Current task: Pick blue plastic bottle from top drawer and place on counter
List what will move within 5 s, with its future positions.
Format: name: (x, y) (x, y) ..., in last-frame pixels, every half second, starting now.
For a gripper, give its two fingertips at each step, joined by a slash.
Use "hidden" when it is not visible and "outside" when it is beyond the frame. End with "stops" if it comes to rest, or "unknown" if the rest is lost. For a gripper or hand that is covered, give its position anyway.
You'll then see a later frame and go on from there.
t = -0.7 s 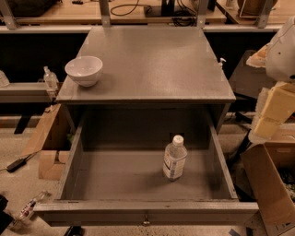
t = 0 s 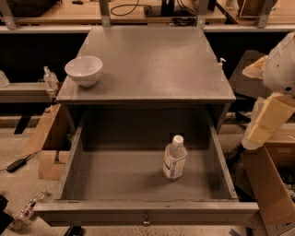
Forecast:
clear plastic bottle with white cap: (175, 159) (175, 159) (175, 159) (175, 159) (175, 159) (175, 159) (174, 159) (171, 159) (169, 159) (175, 130) (174, 83)
white robot gripper with yellow fingers: (243, 72)/(247, 146) (239, 96)/(236, 161) (229, 105)/(223, 167) (221, 107)/(214, 167) (211, 112)/(204, 170) (194, 122)/(187, 175) (181, 130)/(175, 173) (170, 135)/(166, 168) (159, 141)/(156, 163) (164, 112)/(161, 132) (162, 64)/(157, 81)

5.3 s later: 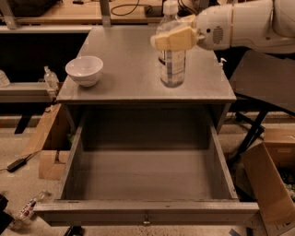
clear plastic bottle with white cap: (171, 47) (169, 32) (170, 42) (171, 51) (169, 51) (168, 50) stops
white robot gripper with yellow fingers: (158, 29)/(152, 42) (156, 17)/(151, 27) (159, 27)/(154, 35) (161, 37)/(156, 45) (160, 36)/(155, 45) (160, 36)/(155, 45) (159, 35)/(153, 48) (161, 32)/(152, 53) (163, 25)/(153, 46) (173, 11)/(164, 29) outside

